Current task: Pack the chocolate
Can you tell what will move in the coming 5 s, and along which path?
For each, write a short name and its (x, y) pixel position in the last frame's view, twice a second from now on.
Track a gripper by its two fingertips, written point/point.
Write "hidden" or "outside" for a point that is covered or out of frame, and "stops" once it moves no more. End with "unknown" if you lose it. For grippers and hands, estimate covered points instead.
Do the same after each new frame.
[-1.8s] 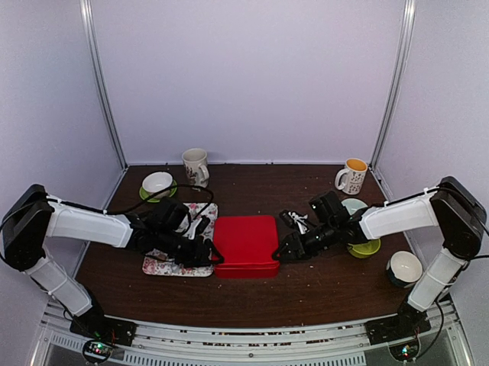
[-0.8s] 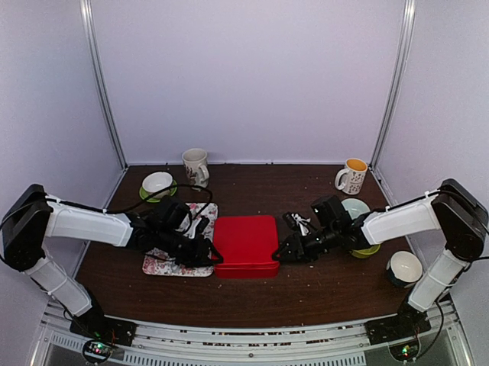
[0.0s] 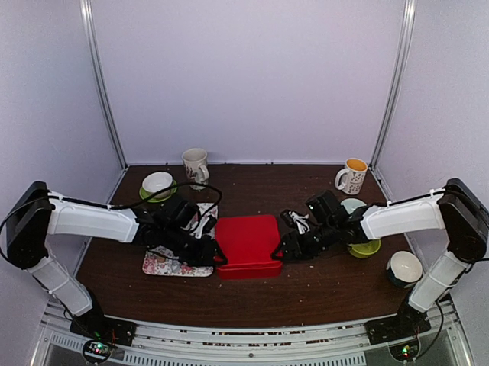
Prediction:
robot's left gripper: (216, 264)/(227, 263) (216, 268)/(235, 268) (201, 248)/(226, 246) (205, 249)/(226, 246) (219, 252)/(233, 249) (222, 246)/(233, 244) (219, 239)/(232, 237) (204, 222)/(223, 219) (227, 198)/(241, 201) (236, 209)/(248, 209) (236, 218)/(248, 214)
robot's right gripper: (272, 257)/(282, 258) (276, 245)/(291, 246) (278, 235)/(297, 232) (276, 232)/(290, 231) (271, 234)/(283, 234) (270, 229)/(279, 229) (271, 230)/(287, 229) (277, 238)/(293, 237) (282, 254)/(299, 260) (283, 264)/(285, 265) (280, 272)/(280, 272)

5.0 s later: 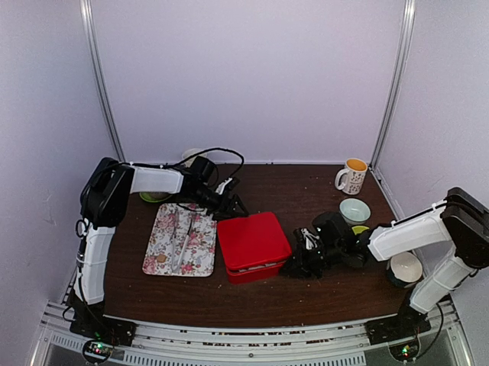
robot's left gripper: (235, 219)/(248, 215) (228, 230)/(241, 224) (221, 237)/(235, 230) (210, 226)/(229, 221) (214, 216)/(230, 214) (225, 225)/(238, 223) (229, 223)/(242, 220) (227, 223)/(239, 221) (223, 221)/(237, 219) (215, 216)/(229, 214) (218, 220)/(232, 218)
robot's right gripper: (280, 271)/(280, 271) (288, 257)/(288, 257) (291, 245)/(292, 246) (298, 244)/(306, 248) (288, 238)/(300, 246) (279, 236)/(288, 244) (275, 234)/(283, 242) (270, 227)/(278, 234) (273, 234)/(282, 241) stops

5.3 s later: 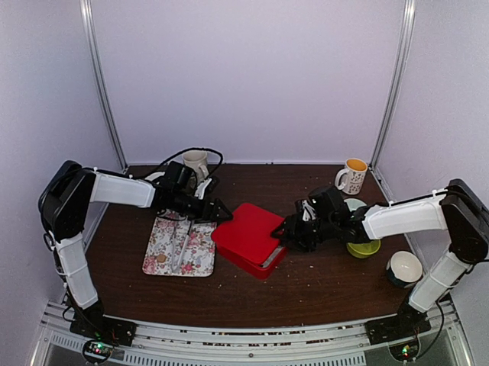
red tin lid: (249, 233) (247, 231) (245, 230) (244, 225) (242, 222) (239, 220) (241, 224) (246, 232) (254, 234) (257, 226) (256, 233)
red tin box base: (256, 243) (256, 243) (256, 243) (256, 243) (256, 243) (256, 243) (256, 243) (257, 243) (260, 239) (265, 234) (266, 232)
robot's left gripper: (219, 219)/(232, 218) (222, 223)/(233, 221) (222, 222)/(230, 220) (218, 223)/(227, 220) (213, 224)/(222, 221) (210, 230)/(220, 226) (200, 220)/(214, 216) (185, 223)/(201, 223) (199, 253)/(214, 259) (208, 255)/(222, 259) (220, 243)/(234, 250)
robot's right gripper: (272, 235)/(282, 243) (268, 234)/(280, 243) (263, 234)/(273, 242) (261, 227)/(269, 234) (260, 223)/(266, 228) (257, 217)/(261, 219) (254, 209)/(255, 210) (255, 213)/(256, 213) (265, 217)/(266, 218) (265, 209)/(266, 210) (272, 184)/(273, 184)

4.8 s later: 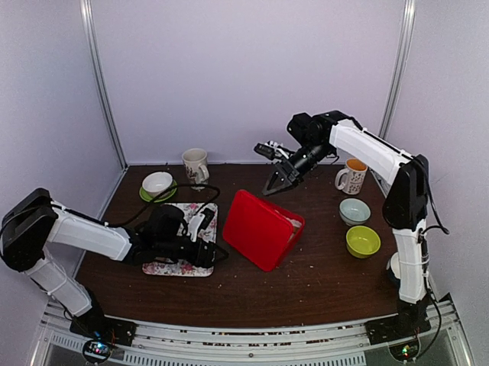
red tin lid: (258, 230) (254, 237) (251, 244) (251, 244) (251, 244) (251, 241) (251, 231) (258, 217) (263, 220) (268, 220) (270, 221)
robot's left gripper: (214, 249)/(228, 255) (228, 239)/(241, 245) (228, 238)/(242, 244) (228, 238)/(242, 244) (228, 238)/(242, 244) (228, 237)/(242, 243) (225, 224)/(240, 229) (221, 236)/(235, 240) (218, 242)/(233, 243) (216, 230)/(232, 238) (222, 232)/(238, 240)
robot's right gripper: (265, 194)/(267, 195) (274, 197)/(279, 199) (281, 212)/(293, 209) (285, 221)/(298, 223) (280, 222)/(287, 223) (278, 219)/(280, 220) (278, 207)/(279, 208) (290, 196)/(291, 198) (298, 209)/(299, 211) (304, 207)/(305, 210) (306, 212)/(310, 216)

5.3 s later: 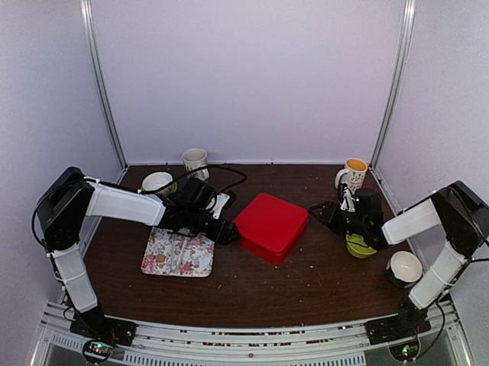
red tin lid: (270, 222) (270, 222) (267, 226) (265, 230) (265, 230) (264, 230) (263, 230) (262, 231) (266, 234) (271, 237) (273, 238)
red tin box base: (270, 230) (270, 230) (268, 233) (266, 235) (266, 235) (265, 235) (265, 235) (264, 237) (266, 239) (269, 242) (270, 243)
robot's left gripper: (224, 229)/(239, 237) (224, 230)/(240, 237) (218, 234)/(234, 238) (211, 234)/(228, 236) (206, 224)/(222, 221) (228, 209)/(241, 208) (236, 218)/(248, 217) (234, 224)/(245, 221) (235, 236)/(247, 231) (238, 240)/(253, 237) (237, 228)/(249, 226)
robot's right gripper: (310, 210)/(319, 217) (297, 193)/(310, 198) (292, 213)/(304, 219) (287, 242)/(296, 247) (290, 227)/(301, 234) (286, 234)/(295, 242) (281, 235)/(290, 244) (280, 235)/(289, 245) (282, 240)/(294, 249) (287, 241)/(300, 249) (287, 241)/(301, 249)

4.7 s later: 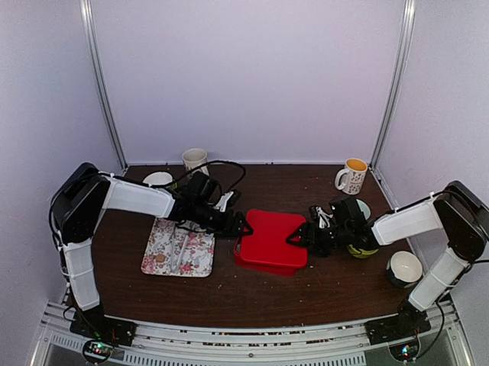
robot's left gripper: (238, 234)/(252, 232) (238, 225)/(249, 223) (237, 223)/(248, 221) (236, 224)/(248, 221) (236, 226)/(249, 223) (234, 231)/(250, 225) (237, 233)/(252, 227) (240, 235)/(255, 229) (237, 233)/(253, 226) (240, 230)/(251, 225) (240, 228)/(248, 224)
robot's right gripper: (286, 241)/(300, 249) (290, 242)/(308, 246) (292, 261)/(312, 255) (291, 271)/(311, 260) (289, 277)/(309, 263) (289, 276)/(309, 263) (283, 267)/(305, 255) (279, 264)/(301, 252) (282, 254)/(306, 244) (285, 233)/(304, 236) (283, 233)/(298, 238)

